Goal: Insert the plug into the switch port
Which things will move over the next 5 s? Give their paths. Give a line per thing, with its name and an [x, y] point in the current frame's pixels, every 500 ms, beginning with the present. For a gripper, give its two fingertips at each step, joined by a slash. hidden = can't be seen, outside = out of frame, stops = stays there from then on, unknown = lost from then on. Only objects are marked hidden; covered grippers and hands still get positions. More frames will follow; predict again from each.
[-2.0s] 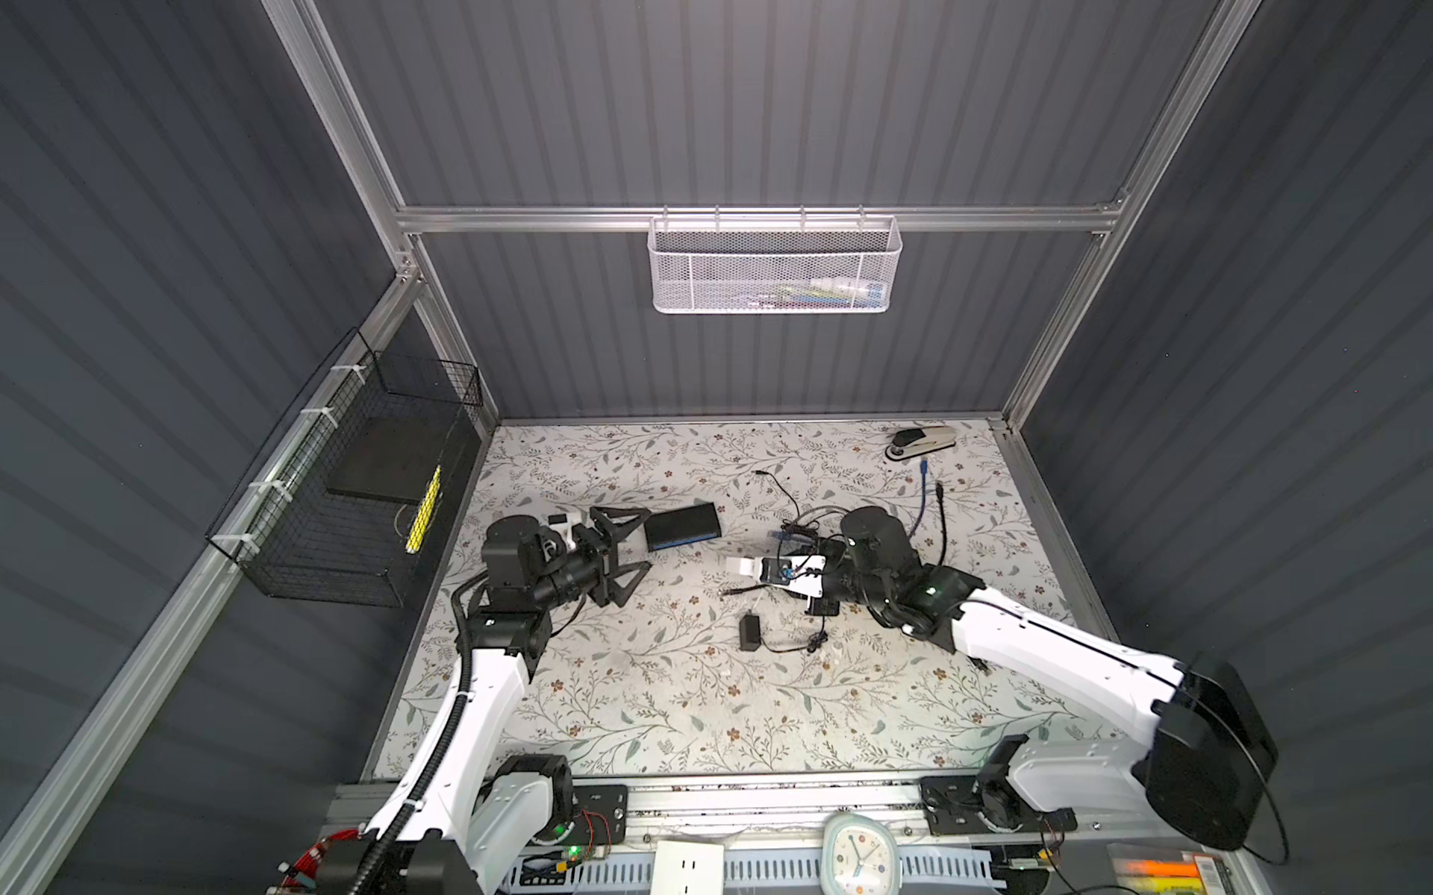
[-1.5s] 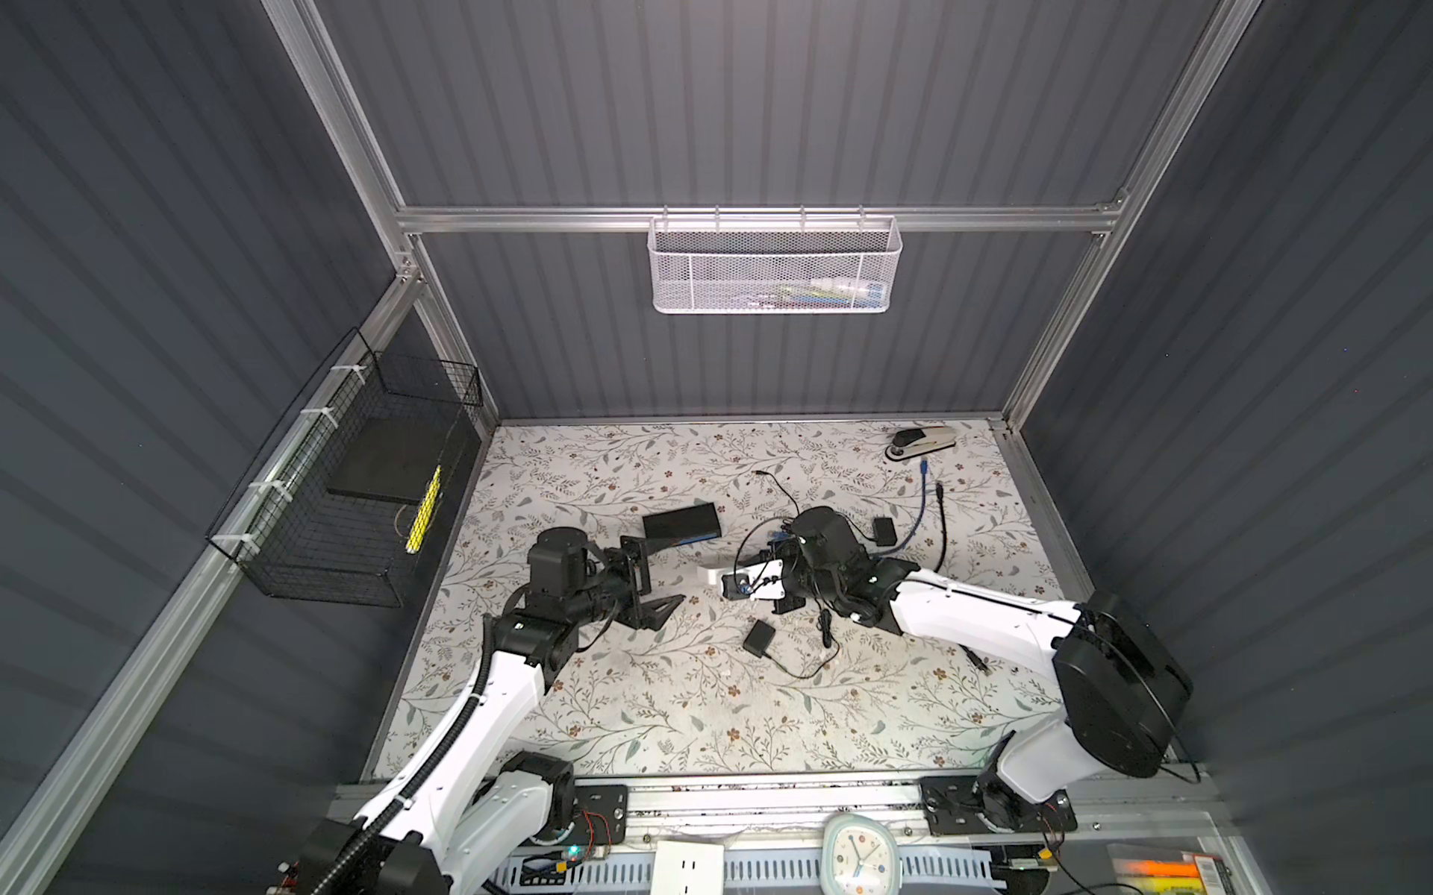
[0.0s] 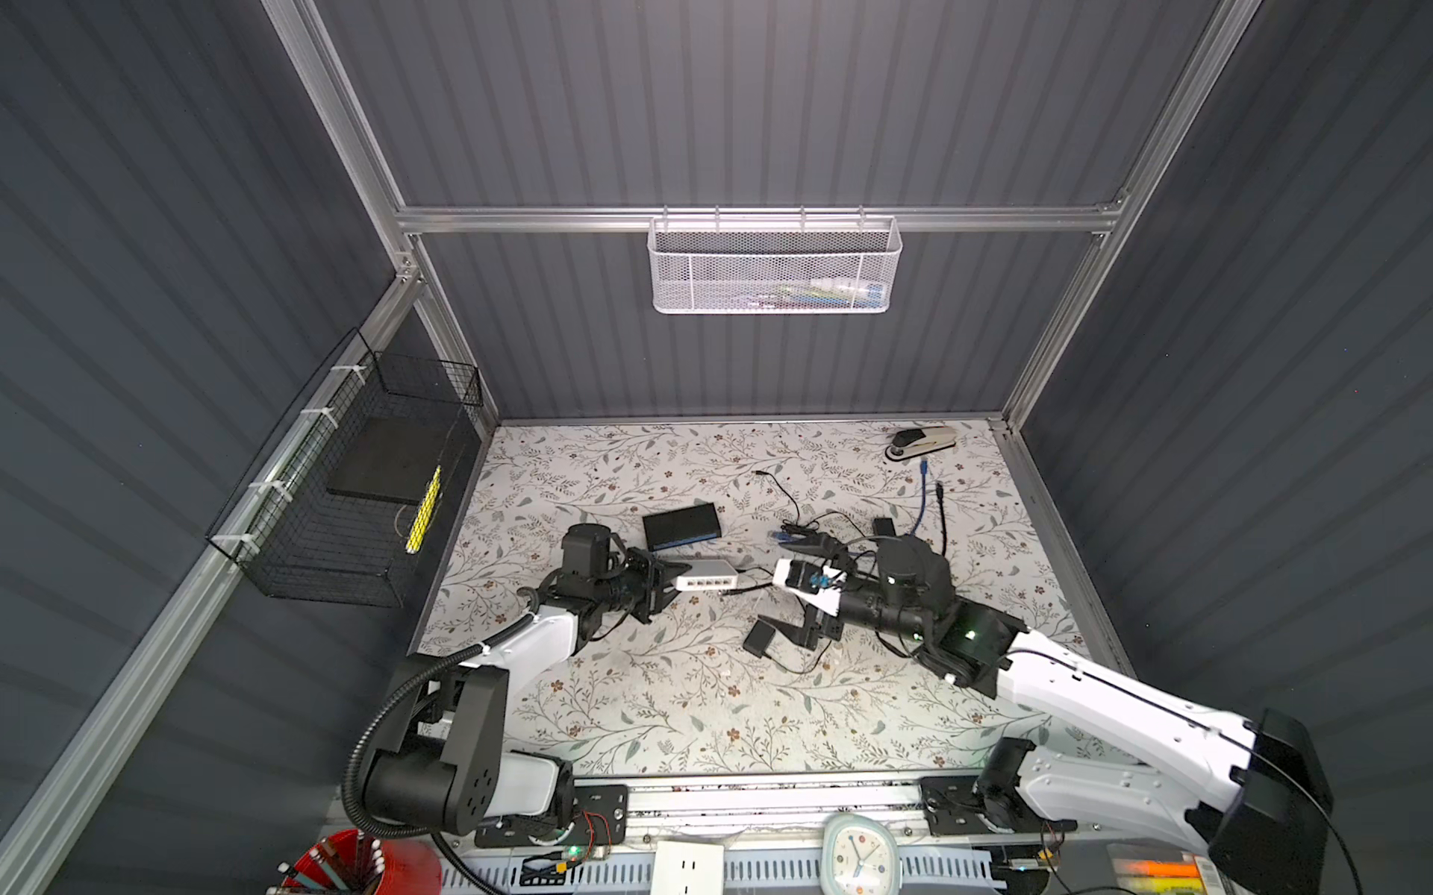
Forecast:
small white network switch: [705, 577] [703, 596] [702, 615] stops
robot's left gripper: [689, 580]/[691, 568] [686, 598]/[690, 588] [672, 632]/[688, 606] [655, 641]/[680, 611] [714, 552]/[744, 540] [658, 539]/[700, 519] [643, 550]/[685, 527] [643, 554]/[685, 530] [654, 545]/[690, 517] [784, 508]/[799, 478] [820, 544]/[836, 517]
robot's right gripper: [761, 610]/[781, 545] [825, 531]/[855, 526] [822, 538]/[847, 539] [792, 586]/[797, 590] [832, 528]/[870, 518] [844, 547]/[866, 521] [825, 587]/[833, 569] [816, 587]/[821, 575] [827, 588]/[828, 587] [869, 535]/[869, 534] [861, 545]/[861, 545]

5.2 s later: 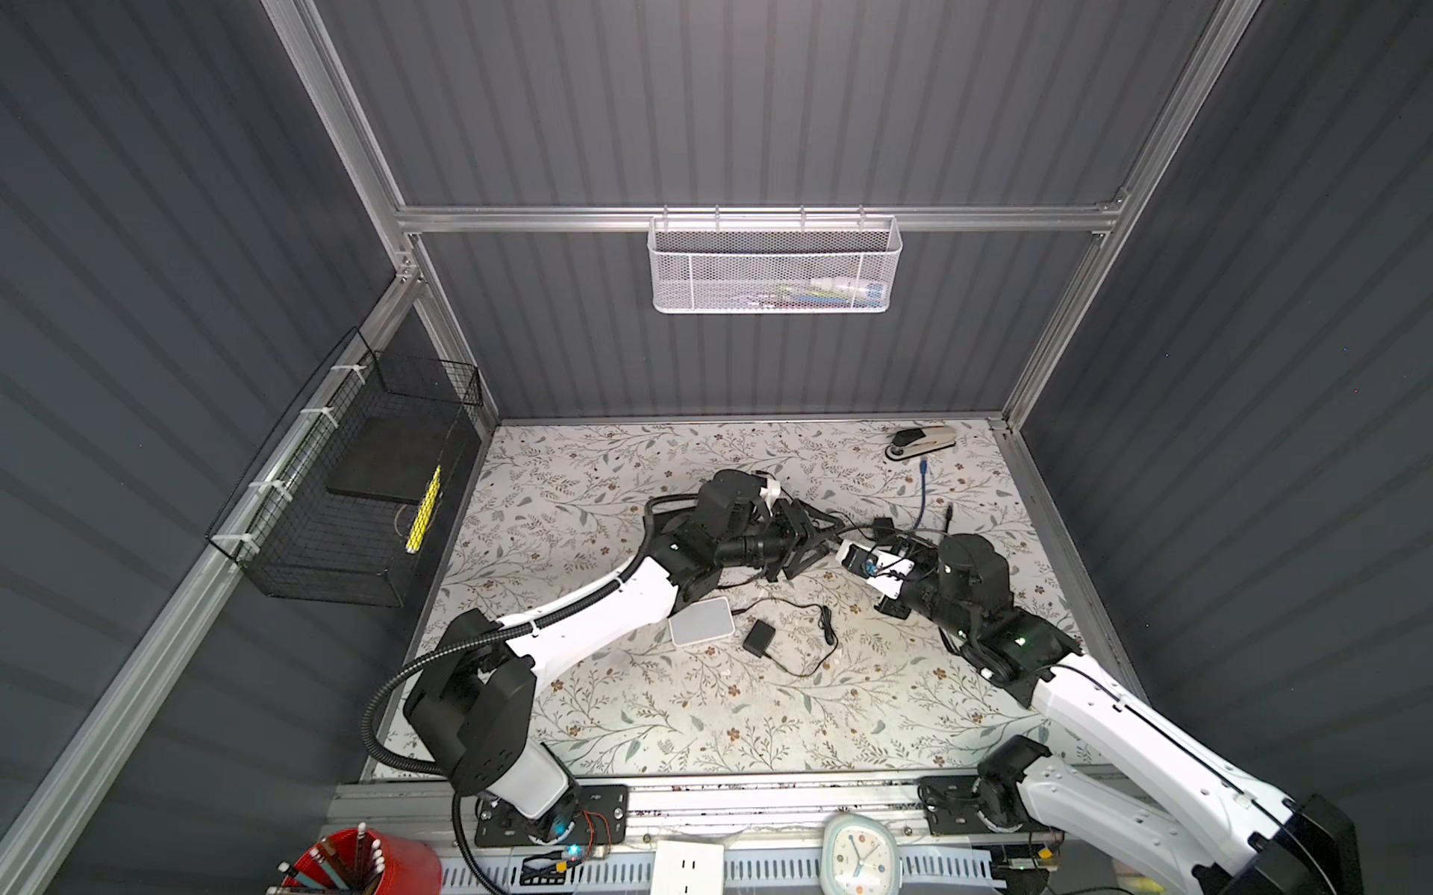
black ethernet cable: [891, 577] [891, 576] [894, 572] [906, 583] [917, 595] stops
robot's left gripper: [826, 545]/[840, 523] [834, 545]/[838, 539] [844, 527]/[847, 524] [836, 518]/[839, 516] [840, 518]/[843, 516] [785, 487]/[806, 478] [797, 484]/[813, 477] [827, 510]/[841, 503] [821, 502]/[831, 495] [829, 506]/[836, 500] [832, 505]/[835, 503]
robot's right gripper: [857, 548]/[857, 548] [851, 552]/[852, 551] [850, 570]/[875, 527] [848, 564]/[863, 526] [839, 535]/[839, 534] [859, 526]/[860, 524] [849, 535]/[849, 533] [838, 530]/[838, 528] [838, 540]/[838, 538] [837, 537]/[837, 535] [836, 535]/[840, 515]

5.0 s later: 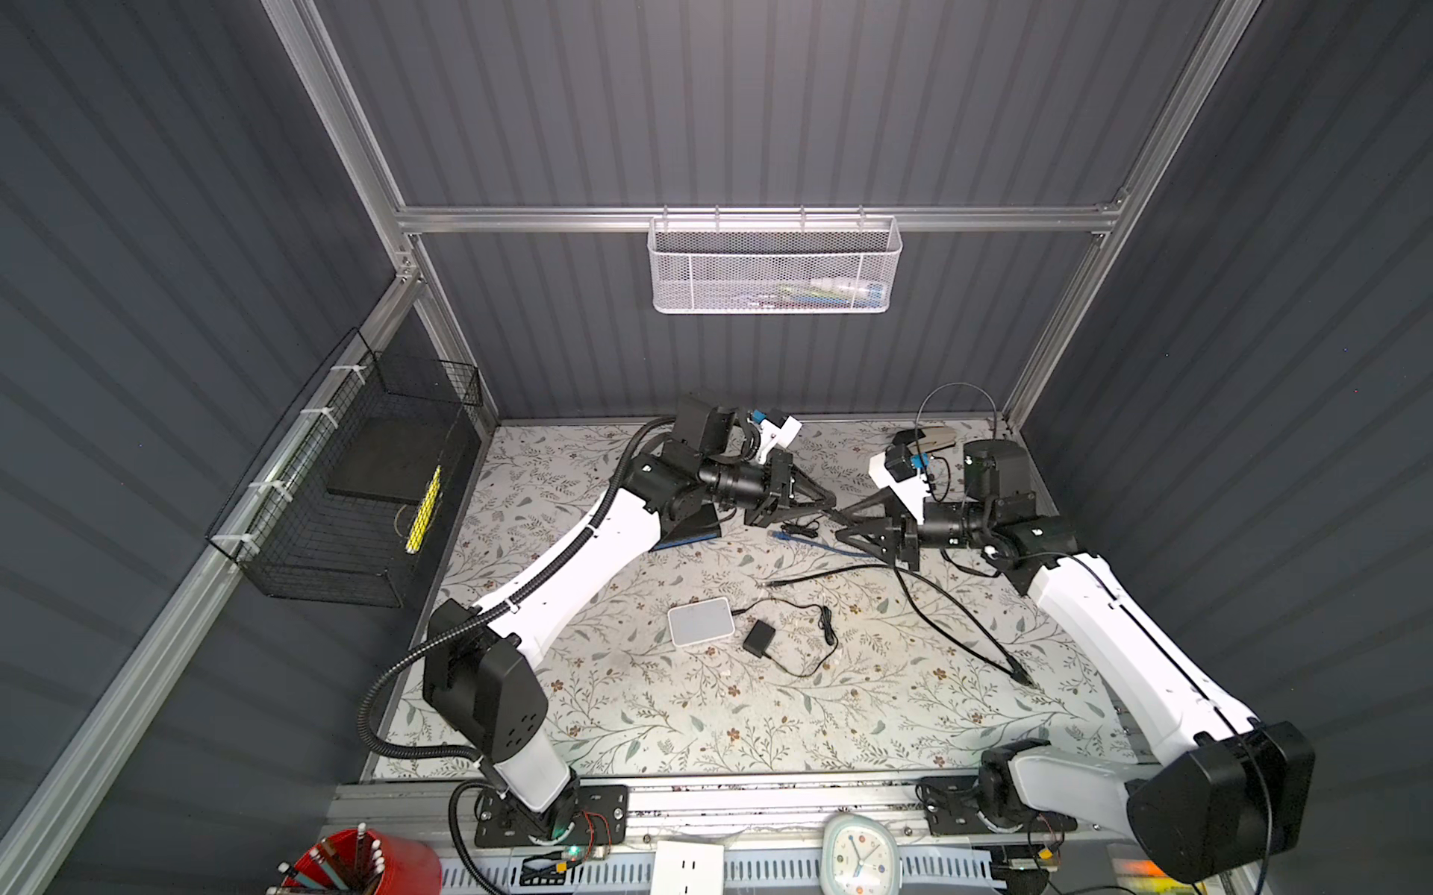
black ethernet cable: [918, 602] [904, 597] [891, 580] [884, 569] [884, 568] [891, 571] [905, 580] [900, 582] [900, 582] [891, 568] [882, 550]
robot's left gripper: [832, 505]/[835, 503] [791, 526]/[793, 521] [782, 494]/[783, 489] [776, 507]/[776, 502] [775, 508]/[776, 503] [736, 500]/[745, 460] [727, 499]/[749, 548] [774, 517]/[781, 553] [786, 532]/[787, 538] [772, 501]/[774, 503] [776, 477]/[777, 474]
robot's right gripper: [836, 535]/[840, 515] [856, 548]/[882, 488] [796, 533]/[807, 501] [807, 520]/[816, 494] [796, 521]/[800, 505] [818, 505]/[819, 504] [812, 532]/[812, 531] [801, 553]/[800, 552] [800, 554]/[799, 553] [823, 558]/[835, 507] [792, 522]/[803, 481]

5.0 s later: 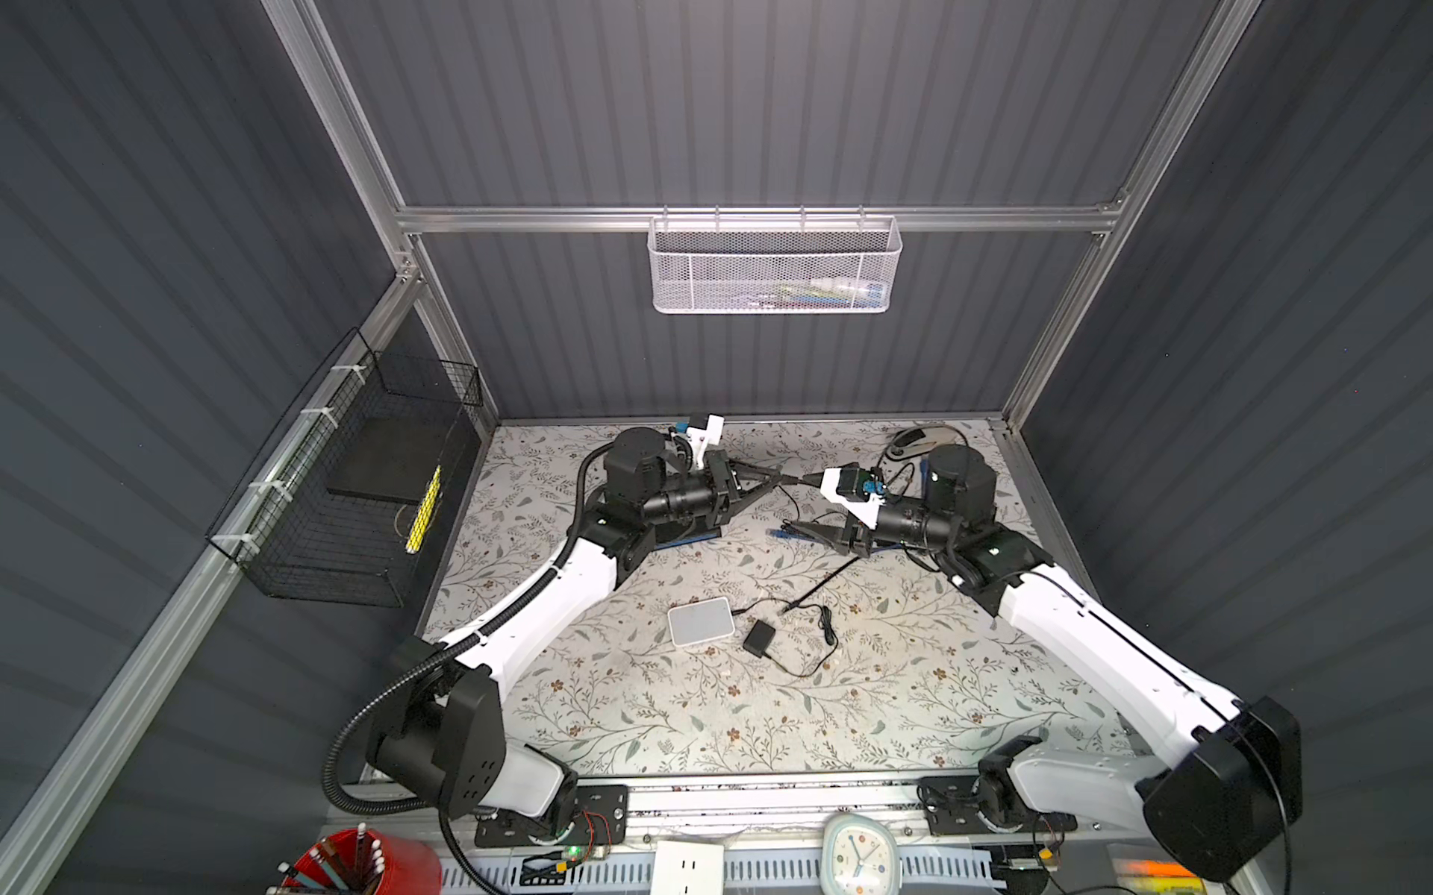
black ethernet cable: [882, 550] [882, 546] [882, 544] [882, 544] [884, 545] [895, 559] [908, 579] [916, 593] stops
robot's left gripper: [776, 477]/[777, 474] [786, 482]/[787, 480] [788, 479]/[789, 477] [790, 480]/[791, 477] [790, 483]/[793, 475] [690, 487]/[729, 474] [663, 607]/[686, 659] [675, 606]/[683, 661] [687, 596]/[692, 637] [684, 595]/[698, 626] [681, 609]/[715, 626]
robot's right gripper: [792, 522]/[803, 481] [795, 501]/[802, 472] [792, 493]/[796, 479] [791, 492]/[794, 480] [792, 489]/[794, 483] [819, 495]/[821, 489] [837, 544]/[839, 538] [851, 557]/[853, 550] stops

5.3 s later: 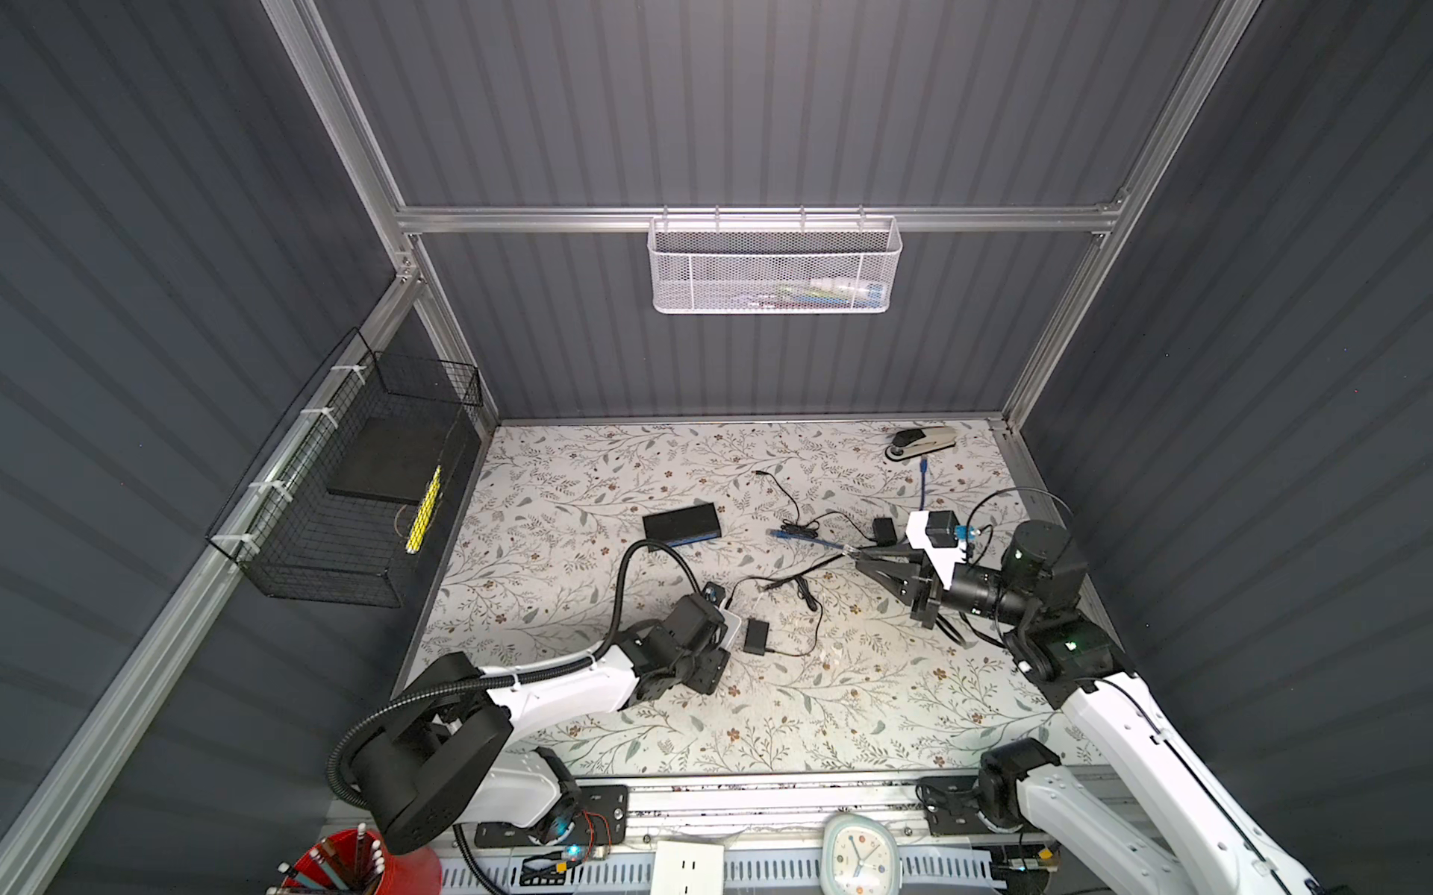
small white network switch: [719, 622] [720, 619] [719, 618] [723, 610] [752, 526] [795, 515] [794, 528] [790, 529] stops
robot's left gripper: [685, 640]/[720, 659] [681, 631]/[731, 656] [683, 631]/[726, 649] [693, 625]/[728, 642] [724, 535]/[762, 553] [762, 515]/[797, 537] [761, 539]/[793, 562] [760, 531]/[793, 552] stops
robot's right gripper: [857, 563]/[859, 558] [854, 566]/[855, 561] [854, 560]/[856, 555] [855, 562]/[857, 556] [862, 545]/[864, 539] [851, 533]/[854, 528] [827, 546]/[830, 542] [826, 553]/[830, 549] [824, 551]/[827, 547] [827, 550]/[830, 546] [827, 538]/[830, 534]

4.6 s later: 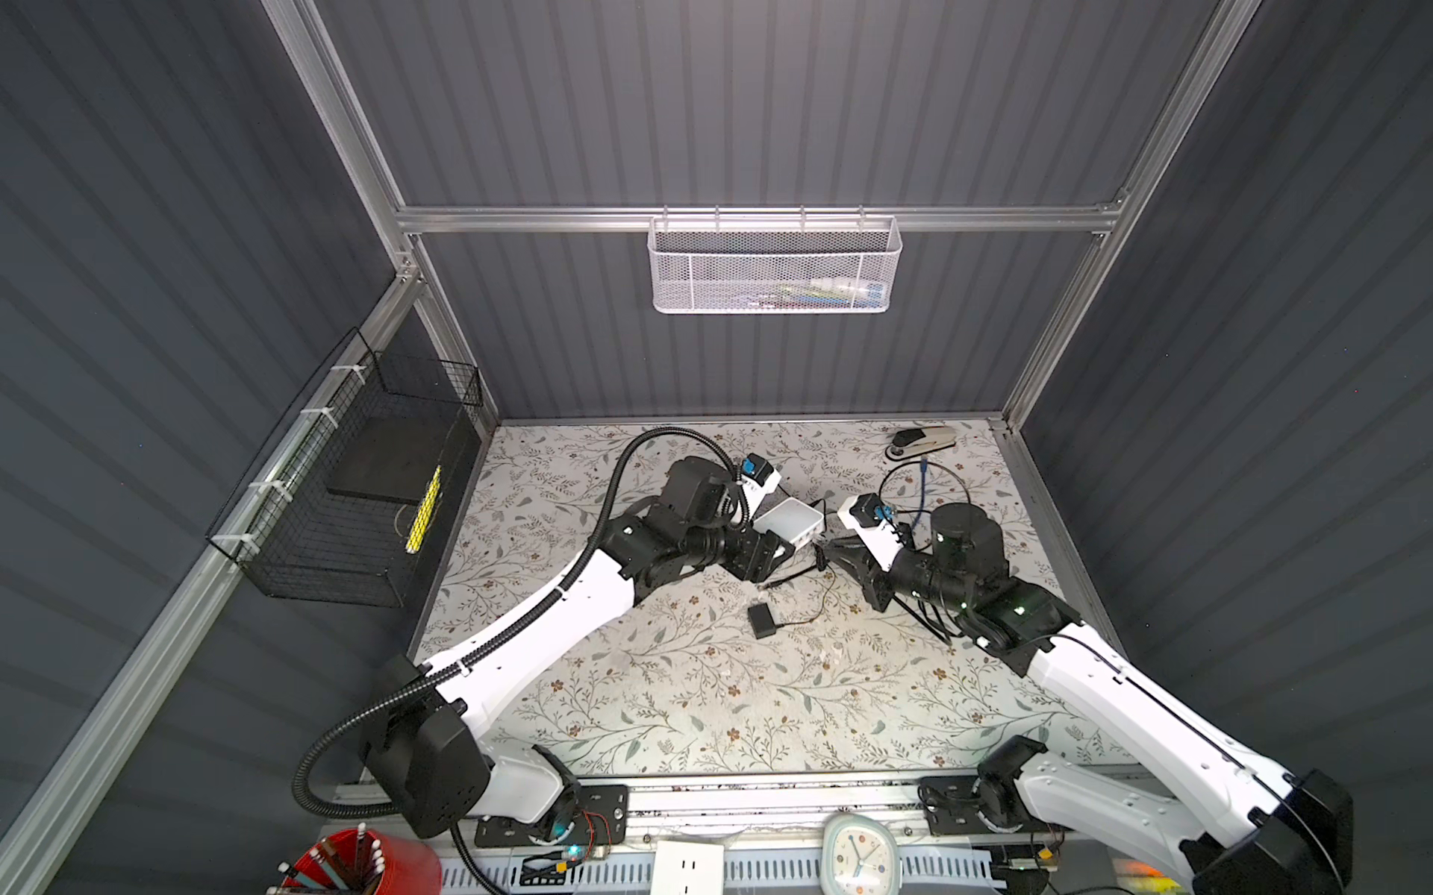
small white network switch: [786, 524] [782, 522] [779, 520] [774, 517] [768, 514] [762, 513] [755, 510] stops
black ethernet cable: [898, 591] [894, 587] [889, 584] [885, 580] [881, 577] [877, 576] [875, 573] [877, 570] stops
robot's left gripper: [758, 529]/[791, 550] [758, 529]/[790, 550] [754, 527]/[786, 548] [747, 528]/[779, 550] [742, 524]/[775, 544] [736, 522]/[769, 540] [732, 520]/[765, 536] [727, 517]/[761, 530] [721, 510]/[756, 523] [729, 506]/[762, 521] [732, 517]/[765, 532]
robot's right gripper: [827, 548]/[830, 543] [827, 538]/[830, 534] [820, 534]/[824, 530] [809, 534]/[812, 531] [798, 531]/[802, 528] [790, 527]/[794, 524] [782, 521]/[786, 518] [777, 514]/[780, 511] [768, 508]/[771, 505] [775, 505]/[778, 503] [775, 516]/[784, 510]

